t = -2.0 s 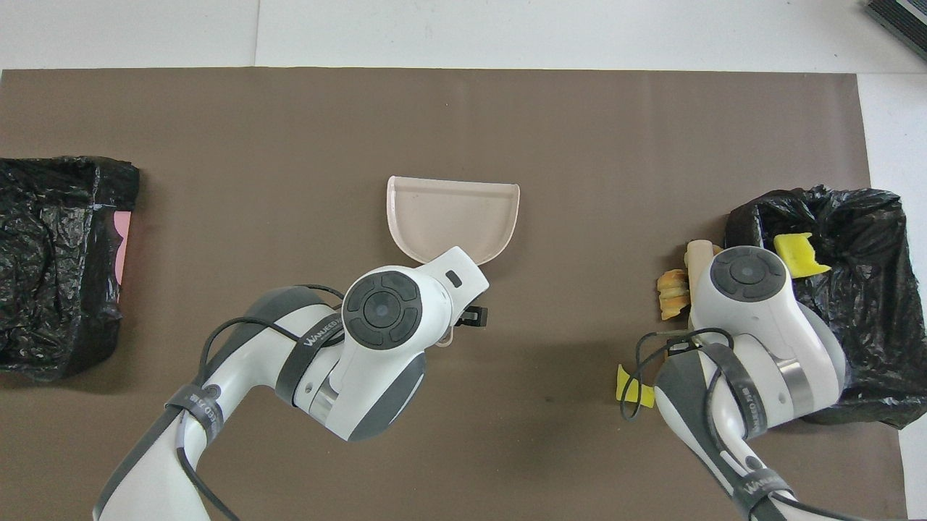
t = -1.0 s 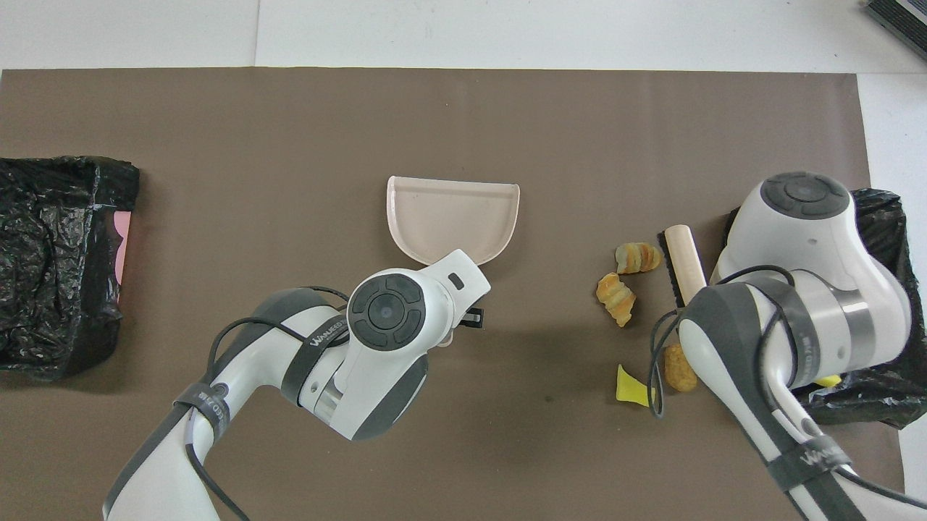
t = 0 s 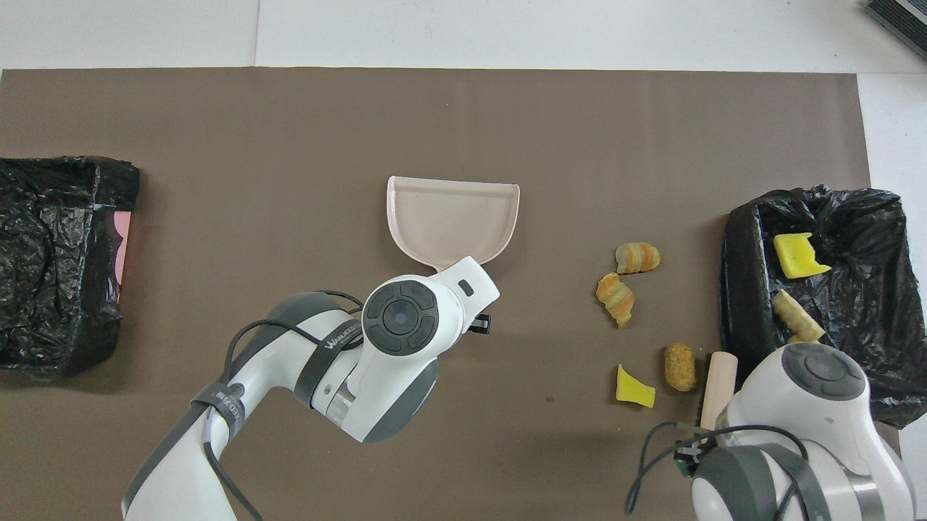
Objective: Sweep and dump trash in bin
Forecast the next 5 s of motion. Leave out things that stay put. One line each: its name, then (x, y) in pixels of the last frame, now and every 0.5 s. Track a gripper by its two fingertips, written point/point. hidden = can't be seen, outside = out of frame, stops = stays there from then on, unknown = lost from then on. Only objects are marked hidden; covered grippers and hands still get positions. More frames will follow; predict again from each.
beige dustpan: (452, 236) (438, 219) (425, 203) (386, 213) (397, 254) (407, 283) (413, 285) (420, 289) (432, 298) stops
beige hand brush: (711, 430) (680, 426) (650, 421) (609, 362) (580, 330) (609, 314) (686, 295) (682, 311) (622, 318) (549, 330) (494, 336)
toy croissant: (616, 298) (616, 298) (616, 298) (595, 289) (568, 260) (558, 252) (558, 252) (558, 252) (542, 253) (508, 256) (465, 252)
striped croissant piece: (637, 258) (637, 258) (637, 258) (637, 258) (637, 258) hidden (637, 258) (637, 258) (584, 265) (520, 290) (462, 301)
brown nugget: (679, 366) (659, 357) (638, 348) (595, 320) (558, 291) (547, 285) (547, 285) (547, 285) (545, 286) (498, 311) (450, 337)
yellow sponge scrap: (633, 388) (627, 382) (620, 376) (582, 349) (557, 325) (555, 326) (555, 326) (555, 326) (553, 326) (523, 337) (482, 343)
robot's left gripper: (468, 319)/(429, 313) (455, 313)/(437, 310) (395, 287)/(378, 279) (313, 279)/(301, 264) (303, 300)/(296, 282) (326, 332)/(318, 314) (331, 336)/(322, 319) (338, 339)/(330, 321) (346, 344)/(340, 325) stops
robot's right gripper: (714, 487)/(697, 482) (664, 492)/(649, 485) (638, 466)/(623, 458) (600, 404)/(586, 397) (562, 366)/(548, 360) (613, 352)/(598, 349) (701, 337)/(685, 337) (702, 350)/(687, 352) (638, 357)/(624, 359) (562, 373)/(548, 374) (500, 380)/(486, 382)

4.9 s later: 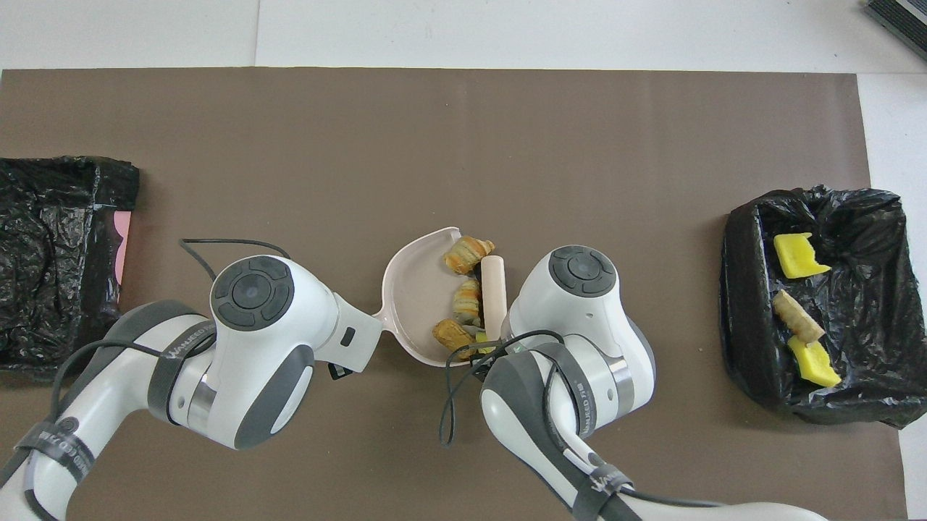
beige dustpan: (429, 300) (423, 297) (422, 294) (422, 294) (421, 294) (417, 292) (412, 286) (389, 265) (342, 225) (284, 174) (209, 148)
beige hand brush: (497, 336) (478, 336) (545, 313) (562, 303) (525, 315) (494, 329) (511, 329) (524, 335) (491, 362) (455, 389) (426, 421)
toy croissant: (468, 253) (451, 247) (445, 242) (444, 242) (442, 242) (438, 240) (429, 233) (395, 208) (337, 165) (266, 108) (174, 75)
striped croissant piece: (466, 301) (440, 301) (436, 298) (436, 298) (435, 297) (425, 293) (412, 286) (385, 263) (339, 224) (284, 173) (210, 143)
brown nugget: (453, 337) (436, 337) (433, 334) (433, 334) (433, 334) (429, 333) (423, 327) (404, 302) (367, 259) (322, 206) (258, 165)
yellow sponge scrap: (484, 343) (473, 344) (495, 305) (496, 304) (479, 310) (458, 314) (447, 309) (426, 279) (386, 231) (336, 170) (267, 124)
robot's left gripper: (344, 344)/(337, 326) (341, 343)/(334, 325) (339, 343)/(332, 325) (339, 343)/(332, 326) (339, 345)/(331, 328) (338, 345)/(331, 328) (338, 346)/(328, 330) (332, 340)/(319, 326) (286, 312)/(271, 300) (243, 273)/(222, 265) (188, 255)/(163, 250)
robot's right gripper: (509, 379)/(494, 380) (492, 384)/(477, 386) (559, 359)/(544, 360) (593, 343)/(579, 345) (550, 349)/(537, 354) (497, 376)/(484, 381) (541, 367)/(527, 371) (572, 388)/(556, 393) (529, 427)/(511, 429) (472, 450)/(455, 452) (439, 476)/(424, 478)

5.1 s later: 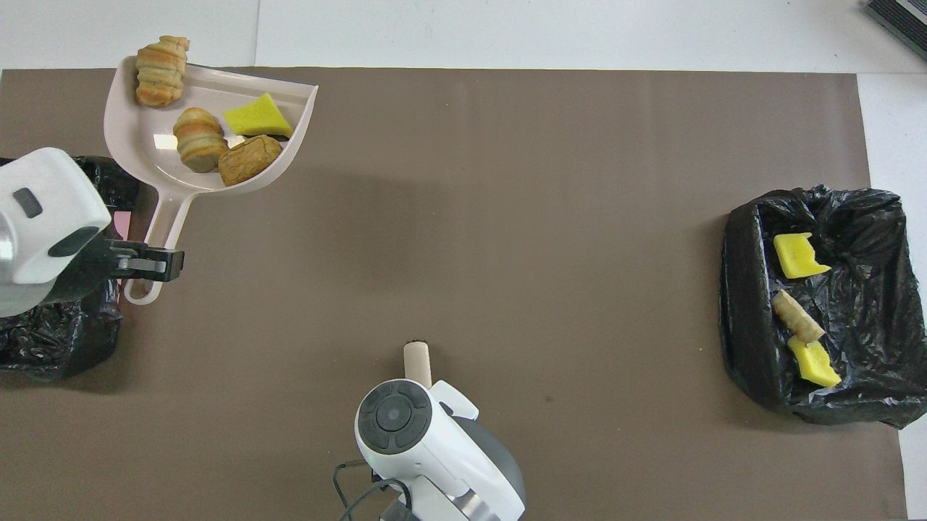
beige dustpan: (198, 145) (69, 158) (11, 224) (7, 278) (5, 316) (2, 317) (1, 295) (6, 236) (35, 168) (130, 148) (268, 177)
toy croissant: (161, 71) (17, 91) hidden hidden hidden (14, 194) (12, 196) (12, 197) hidden hidden (12, 197)
striped croissant piece: (200, 139) (60, 156) (0, 200) hidden hidden (17, 260) (26, 245) (29, 239) (29, 239) hidden hidden
brown nugget: (249, 159) (105, 156) (15, 227) (8, 285) (12, 318) (17, 314) (30, 300) (46, 293) (54, 289) (54, 289) hidden
yellow sponge scrap: (258, 117) (111, 117) (23, 194) (16, 257) (30, 292) (48, 285) (54, 270) (61, 256) (62, 251) (62, 249) hidden
robot's left gripper: (177, 257)/(151, 253) (43, 266)/(16, 270) outside outside outside outside outside outside outside (59, 239)/(31, 228) (248, 280)/(223, 275)
robot's right gripper: (437, 475)/(422, 477) (432, 478)/(417, 479) (438, 478)/(410, 480) (452, 458)/(392, 462) (484, 398)/(419, 396) (530, 332)/(464, 323) (597, 279)/(533, 274) (674, 244)/(608, 247) (761, 219)/(699, 231) (808, 219)/(742, 229) (858, 226)/(786, 233)

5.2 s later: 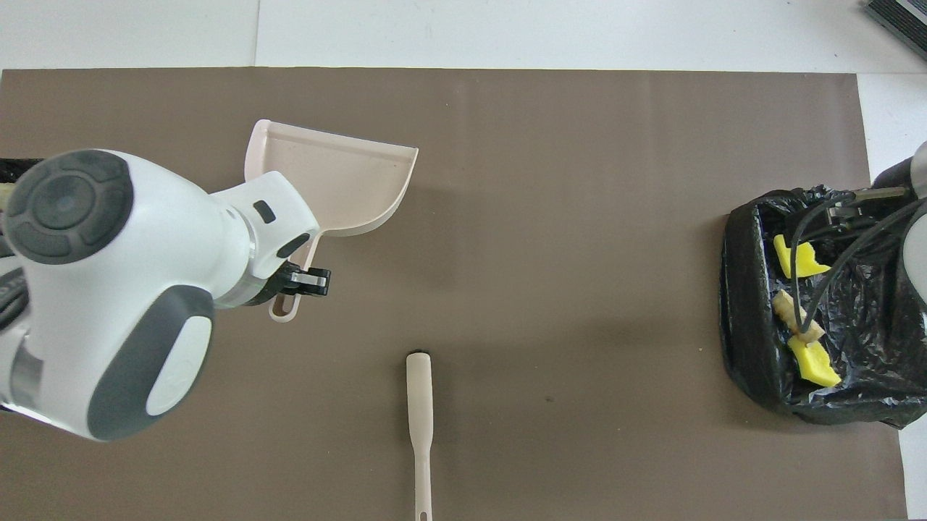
beige dustpan: (327, 191) (405, 218) (451, 236) stops
robot's left gripper: (306, 284)/(283, 281) (419, 296)/(399, 295) (453, 310)/(434, 309) (466, 310)/(431, 310) (441, 290)/(386, 297) (335, 254)/(278, 268) (207, 260)/(144, 271) (144, 256)/(73, 262) (92, 238)/(9, 242) (49, 246)/outside (47, 246)/outside
robot's right gripper: (863, 233)/(790, 238) (875, 257)/(800, 254) (870, 260)/(796, 257) (871, 248)/(796, 245) stops

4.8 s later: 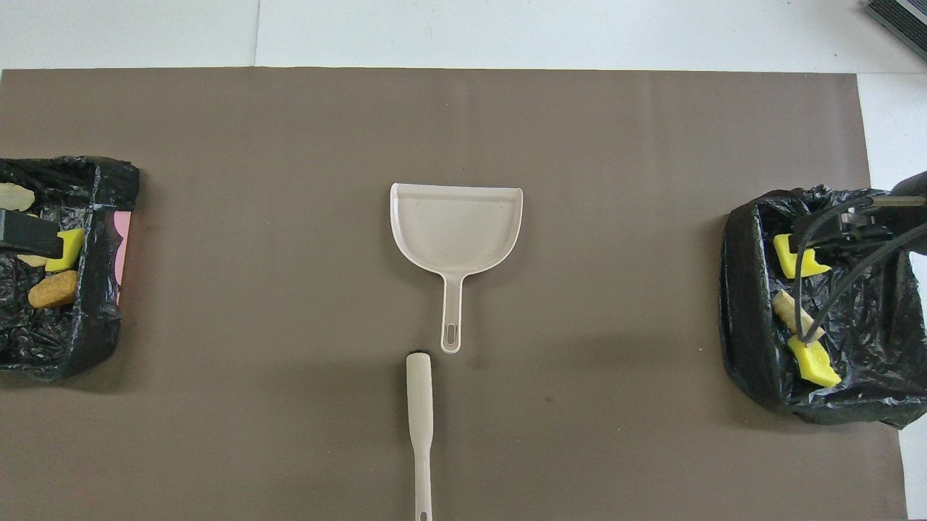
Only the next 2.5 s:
robot's left gripper: (50, 247)/outside (58, 245)/outside (55, 247)/outside (70, 251)/outside (73, 247)/outside (79, 243)/outside

